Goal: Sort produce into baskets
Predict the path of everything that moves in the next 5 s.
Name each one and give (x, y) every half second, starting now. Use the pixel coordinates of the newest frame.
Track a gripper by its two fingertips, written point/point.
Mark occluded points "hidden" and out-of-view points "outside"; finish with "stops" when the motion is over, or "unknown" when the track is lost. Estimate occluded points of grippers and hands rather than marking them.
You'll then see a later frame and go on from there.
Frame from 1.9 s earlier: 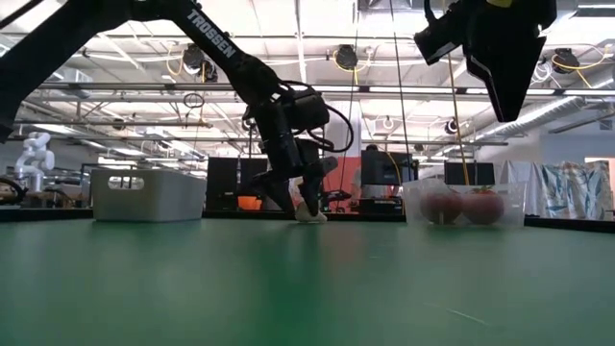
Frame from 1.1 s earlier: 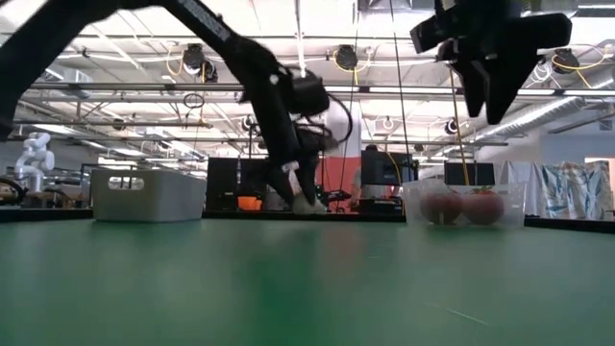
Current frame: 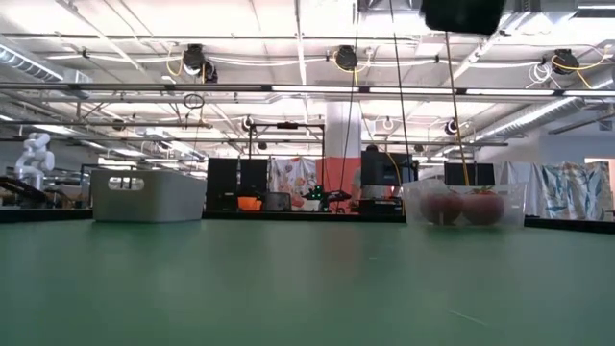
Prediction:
robot's left gripper: outside outside outside outside (494, 65)/outside outside outside outside outside outside outside
robot's right gripper: outside/(426, 21) outside outside outside outside outside outside outside/(605, 20) stops

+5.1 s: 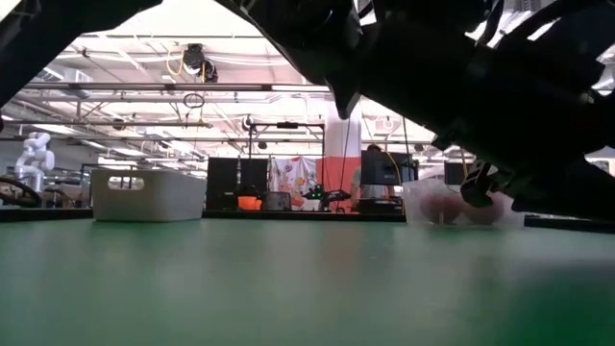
robot's left gripper: outside (558, 98)/outside outside outside outside outside outside outside (328, 2)/outside outside outside
robot's right gripper: outside/(607, 20) outside outside outside outside outside outside outside/(443, 8) outside/(351, 10) outside outside

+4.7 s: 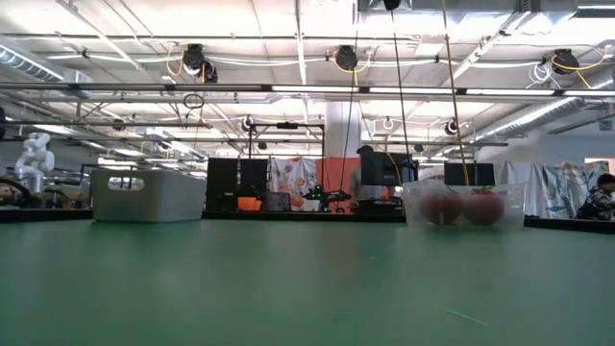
robot's left gripper: outside outside (174, 6)/(173, 5) (161, 58)/(161, 57) (157, 89)/(157, 88) (158, 95)/(158, 94) (158, 95)/(158, 94) (162, 69)/(162, 68) (162, 93)/(162, 92) (164, 99)/(164, 98) (164, 99)/(164, 98)
robot's right gripper: outside outside (385, 16)/(385, 16) (420, 62)/(420, 62) (442, 81)/(442, 81) (451, 120)/(451, 120) (467, 129)/(467, 129) (466, 135)/(466, 135) stops

